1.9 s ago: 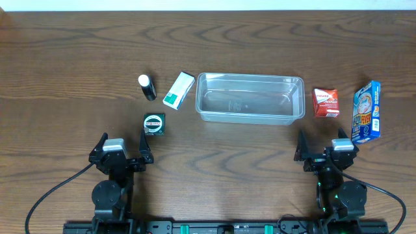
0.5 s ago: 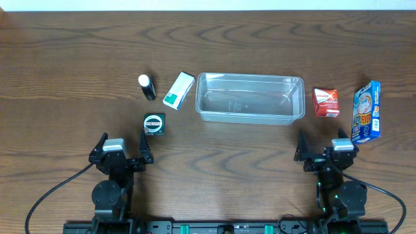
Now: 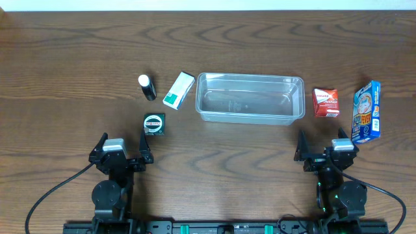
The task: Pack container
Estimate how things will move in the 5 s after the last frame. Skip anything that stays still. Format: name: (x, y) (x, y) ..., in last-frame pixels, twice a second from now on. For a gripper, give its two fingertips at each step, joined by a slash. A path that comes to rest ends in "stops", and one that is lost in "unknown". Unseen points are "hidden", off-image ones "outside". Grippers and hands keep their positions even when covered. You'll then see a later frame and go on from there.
robot's right gripper: (301, 131)/(337, 129) (301, 131)/(337, 129) (301, 131)/(337, 129) (301, 131)/(337, 129) (301, 131)/(337, 129) (301, 131)/(337, 129) (306, 132)/(343, 131) (336, 100)/(385, 99) (353, 89)/(395, 94) (370, 90)/(409, 98) (362, 104)/(386, 109)

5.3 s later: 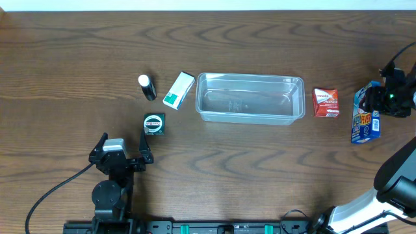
blue Kool Fever box: (366, 112) (366, 112) (366, 112) (366, 112) (366, 111) (363, 92) (325, 64) (277, 71) (274, 93) (272, 103) (272, 105)
robot's right gripper: (361, 105)/(380, 109) (367, 106)/(377, 108) (369, 107)/(378, 108) (368, 107)/(377, 109) (369, 109)/(375, 111) (381, 94)/(385, 95) (316, 50)/(322, 46) (276, 69)/(278, 65) (273, 92)/(274, 89) (272, 101)/(272, 97) (273, 104)/(273, 101)

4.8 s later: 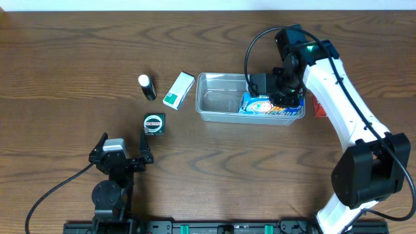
robot's right gripper: (272, 102)/(272, 98) (275, 107)/(275, 103) (277, 106)/(277, 102) (274, 109)/(275, 103) (276, 107)/(276, 103) (274, 109)/(274, 101) (271, 114)/(271, 106) (275, 97)/(278, 88) (277, 89)/(282, 78) (305, 74)/(329, 62) (349, 87)/(375, 91)

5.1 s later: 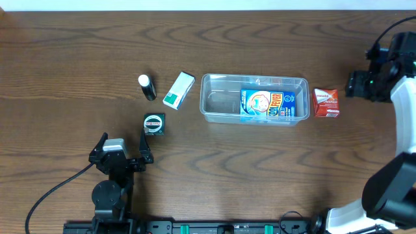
red Panadol box: (326, 103) (326, 103) (326, 103) (326, 103) (326, 103) (330, 99) (320, 82) (297, 56) (240, 72) (226, 85) (229, 96)
robot's right gripper: (346, 88)/(371, 92) (325, 94)/(347, 96) (316, 100)/(338, 99) (315, 104)/(336, 102) (318, 104)/(336, 103) (320, 104)/(336, 103) (345, 68)/(363, 69) (285, 55)/(301, 55) (226, 71)/(240, 70) (216, 88)/(229, 87) (223, 97)/(238, 97)

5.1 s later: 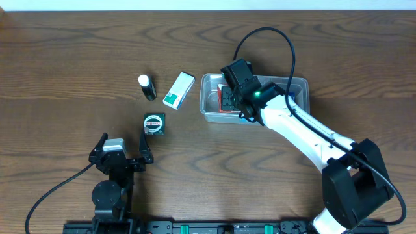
robot's right gripper: (224, 97)/(239, 97) (225, 101)/(240, 102) (222, 101)/(238, 102) (223, 100)/(238, 102) (223, 102)/(239, 103) (222, 102)/(242, 103) (222, 101)/(240, 101) (222, 99)/(234, 98) (229, 103)/(229, 103) stops

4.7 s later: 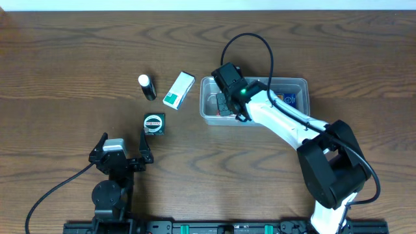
robot's right gripper: (231, 103)/(231, 103) (231, 103)/(231, 103) (231, 98)/(231, 98) (230, 98)/(230, 98) (229, 103)/(229, 103) (230, 103)/(230, 103) (277, 56)/(285, 57) (397, 69)/outside outside stops

